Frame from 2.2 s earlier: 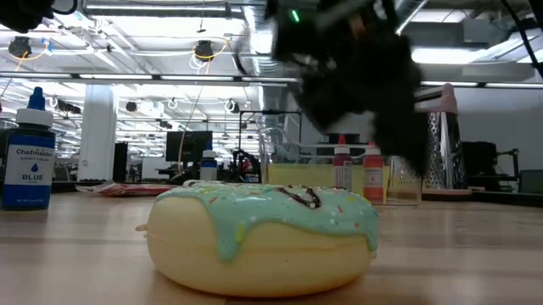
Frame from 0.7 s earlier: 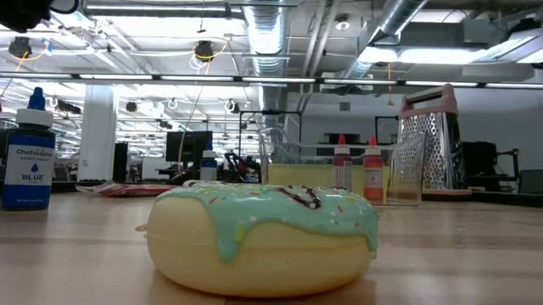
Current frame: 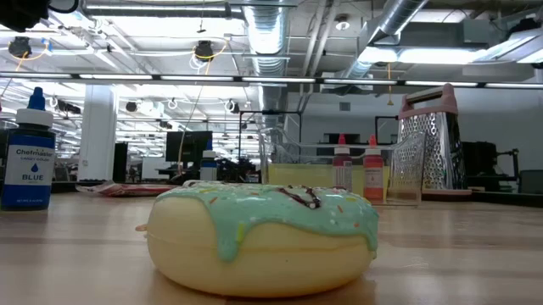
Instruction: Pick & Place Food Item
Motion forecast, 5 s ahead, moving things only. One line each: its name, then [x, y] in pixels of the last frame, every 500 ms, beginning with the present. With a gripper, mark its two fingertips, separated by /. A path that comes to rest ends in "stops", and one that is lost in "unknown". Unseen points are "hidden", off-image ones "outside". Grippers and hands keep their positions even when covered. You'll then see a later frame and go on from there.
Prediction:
small blue food coloring bottle: hidden hidden hidden hidden hidden hidden hidden [410, 49] [376, 76] [335, 110] [309, 135]
robot's right gripper: outside outside outside outside outside outside outside [501, 27]/[509, 40] [334, 32]/[341, 38] [311, 85]/[318, 88] [308, 133]/[315, 134]

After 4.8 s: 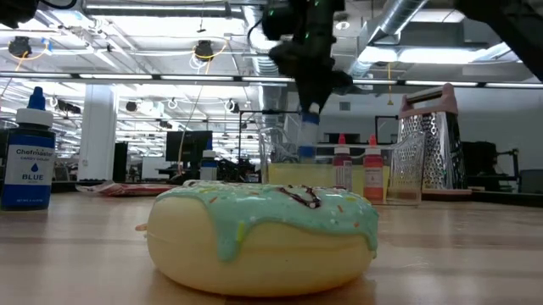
small blue food coloring bottle: [310, 130] [308, 144] [307, 158] [308, 158] [308, 162] [309, 167] stops
robot's left gripper: outside outside outside outside outside outside outside outside outside [121, 35]/[109, 21] [50, 102]/[41, 90]
robot's right gripper: [306, 109]/[313, 111] [304, 139]/[310, 141] [303, 142]/[309, 143] [305, 142]/[311, 143] [303, 142]/[311, 143] [302, 142]/[311, 143] [299, 140]/[307, 140] [287, 64]/[296, 70] outside outside outside

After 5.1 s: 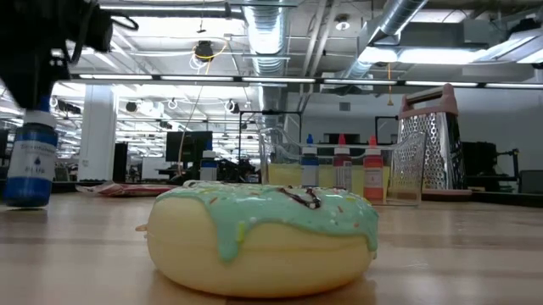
blue Chefmaster candy color bottle: [32, 153] [33, 153] [74, 158] [139, 187] [154, 191] [154, 191] [145, 191] [150, 175] [238, 123] [304, 103] [328, 113]
robot's left gripper: [41, 122]/[29, 111] [50, 128]/[34, 114] [64, 142]/[49, 136] [90, 133]/[75, 125] [180, 161]/[165, 159] [191, 187]/[167, 192] [191, 203]/[174, 208] [218, 185]/[217, 186] [300, 45]/[300, 44] [323, 26]/[324, 26] [336, 65]/[336, 65]

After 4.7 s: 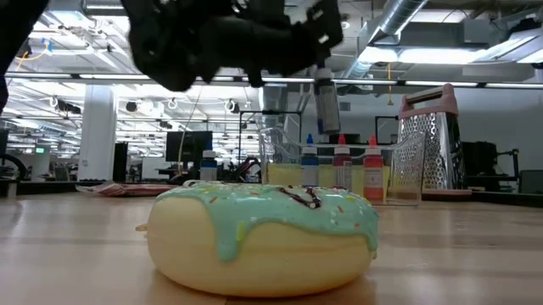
blue Chefmaster candy color bottle: [326, 97] [329, 121] [331, 145] [333, 158] [337, 162] stops
robot's left gripper: [326, 50]/[327, 50] [332, 83]/[333, 83] [331, 104]/[331, 104] [333, 115]/[333, 115] [337, 115]/[341, 114] [340, 111]/[346, 109] [301, 31]/[309, 31] [210, 70]/[216, 68] [206, 114]/[216, 113] [208, 129]/[215, 129] [211, 138]/[215, 137]

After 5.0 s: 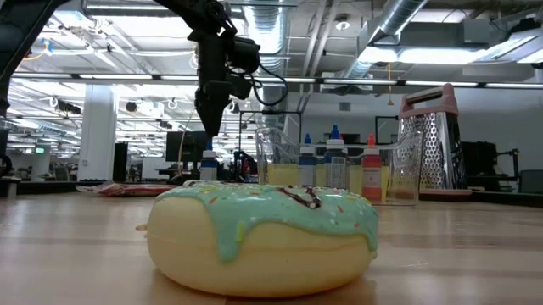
blue food coloring bottle: [209, 169] [211, 169] [213, 169] [215, 169] [216, 169] [216, 169] [216, 169] [216, 168] [225, 139] [245, 100] [275, 99]
robot's left gripper: [211, 138]/[215, 137] [210, 151]/[211, 152] [218, 151]/[219, 152] [214, 152]/[216, 153] [216, 151]/[219, 153] [215, 157]/[218, 159] [219, 159]/[222, 160] [220, 159]/[221, 160] [221, 125]/[223, 124] [245, 83]/[245, 80] [278, 82]/[278, 79]

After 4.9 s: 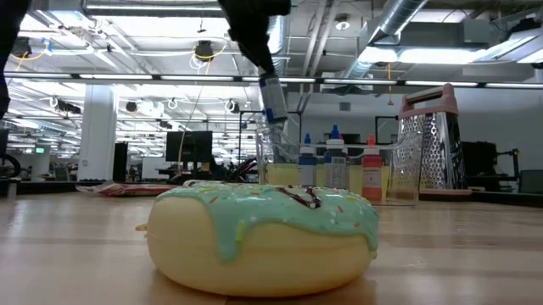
blue food coloring bottle: [272, 94] [285, 118] [297, 142] [295, 159] [293, 163] stops
robot's left gripper: [273, 76]/[272, 74] [292, 115]/[291, 114] [299, 124]/[300, 123] [299, 144]/[299, 143] [296, 148]/[297, 147] [294, 148]/[295, 147] [297, 95]/[298, 91] [199, 42]/[203, 35] [113, 128]/[111, 132] [112, 164]/[103, 177] [129, 180]/[122, 195]

